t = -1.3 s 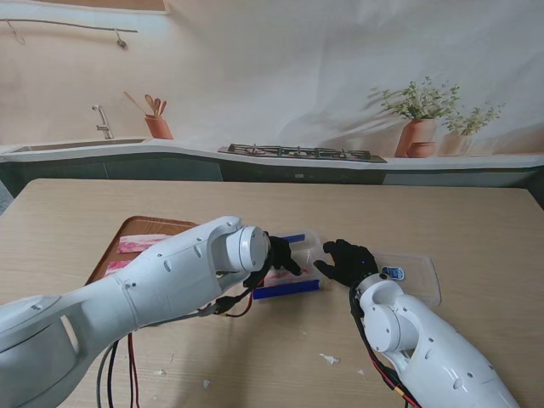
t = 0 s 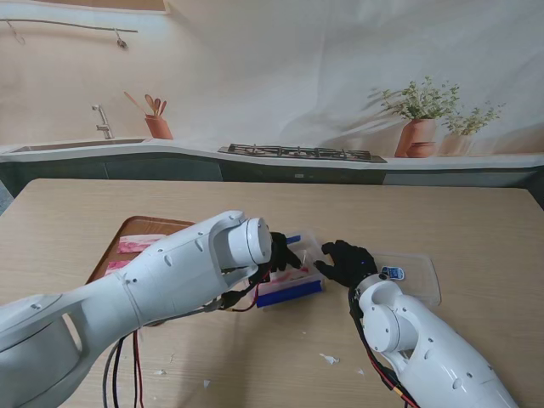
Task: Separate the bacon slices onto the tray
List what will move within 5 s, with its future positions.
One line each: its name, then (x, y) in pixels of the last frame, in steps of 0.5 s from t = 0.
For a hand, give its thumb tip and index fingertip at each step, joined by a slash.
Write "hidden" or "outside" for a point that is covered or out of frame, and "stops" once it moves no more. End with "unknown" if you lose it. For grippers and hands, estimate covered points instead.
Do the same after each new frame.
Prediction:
bacon slice: (280, 276) (280, 275) (278, 272) (277, 269) (245, 248) (205, 236) (152, 267) (120, 296) (114, 304) (119, 304) (119, 304)
left hand: (299, 267)/(287, 266) (291, 274)/(286, 266) (283, 272)/(283, 262) (276, 269)/(280, 258) (242, 247)/(248, 236) (201, 234)/(210, 223) (148, 264)/(160, 254) (116, 292)/(130, 282) (111, 301)/(125, 292) (111, 304)/(135, 286) (164, 279)/(177, 251)

